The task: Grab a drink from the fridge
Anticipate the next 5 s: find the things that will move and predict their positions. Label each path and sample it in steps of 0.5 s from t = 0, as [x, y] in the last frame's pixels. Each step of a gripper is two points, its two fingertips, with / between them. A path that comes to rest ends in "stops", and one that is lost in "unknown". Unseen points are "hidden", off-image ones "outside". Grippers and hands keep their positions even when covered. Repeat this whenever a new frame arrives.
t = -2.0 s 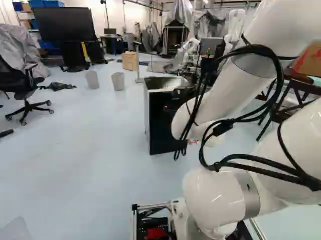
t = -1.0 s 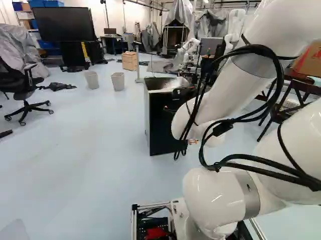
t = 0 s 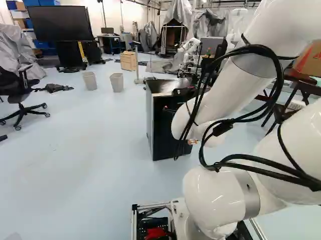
black mini fridge door: [175, 125] [178, 127] [182, 130] [186, 132] [188, 132] stops
black robot gripper: [165, 108]/[190, 106] [165, 108]/[190, 106] [165, 108]/[190, 106] [165, 108]/[190, 106] [165, 108]/[190, 106] [164, 108]/[189, 106] [163, 108]/[188, 106] [161, 106]/[186, 106] [160, 104]/[183, 107] [159, 102]/[181, 107] [160, 101]/[181, 109]

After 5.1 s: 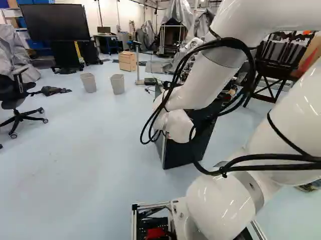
black robot gripper: [160, 101]/[181, 109] [167, 100]/[183, 113] [169, 100]/[182, 115] [168, 100]/[179, 116] [167, 101]/[176, 118] [169, 103]/[177, 119] [170, 103]/[177, 119] stops

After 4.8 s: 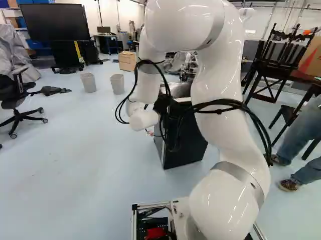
black mini fridge door: [189, 133] [189, 133] [189, 133] [189, 133] [189, 133] [191, 136] [194, 140] [200, 144] [204, 146] [209, 148] [213, 149]
black robot gripper: [172, 103]/[178, 119] [172, 103]/[178, 119] [172, 103]/[178, 119] [175, 102]/[181, 119] [177, 102]/[183, 119] [182, 104]/[188, 121] [187, 107]/[193, 124] [197, 115]/[203, 131] [206, 121]/[213, 139] [216, 127]/[224, 146] [222, 130]/[230, 150]

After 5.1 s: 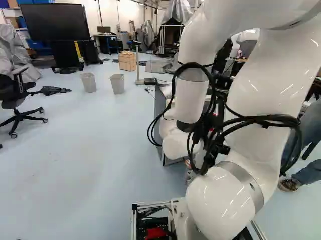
black mini fridge door: [214, 149] [218, 150] [222, 151] [225, 151] [228, 151] [232, 150] [236, 149] [238, 149] stops
black robot gripper: [223, 131]/[231, 151] [227, 131]/[235, 151] [230, 132]/[239, 151] [233, 131]/[243, 151] [237, 130]/[247, 149] [241, 126]/[251, 145] [244, 122]/[255, 140] [247, 119]/[259, 136] [250, 117]/[262, 134] [250, 118]/[262, 135] [244, 121]/[257, 139]

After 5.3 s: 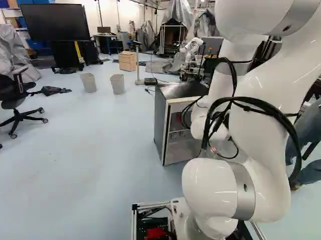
black robot gripper: [241, 124]/[254, 142] [230, 120]/[248, 136] [218, 116]/[239, 128] [202, 114]/[226, 123] [188, 117]/[213, 122] [185, 119]/[209, 122] [181, 121]/[205, 123] [178, 122]/[201, 124] [177, 125]/[200, 125] [176, 125]/[198, 125] [174, 125]/[196, 125]

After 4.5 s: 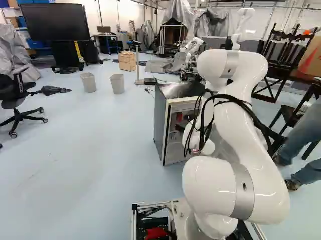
black robot gripper: [176, 125]/[198, 125] [174, 125]/[196, 125] [175, 124]/[196, 123] [176, 122]/[197, 122] [177, 122]/[197, 121] [175, 122]/[194, 121] [174, 122]/[193, 122] [173, 123]/[191, 122] [172, 123]/[190, 122] stops

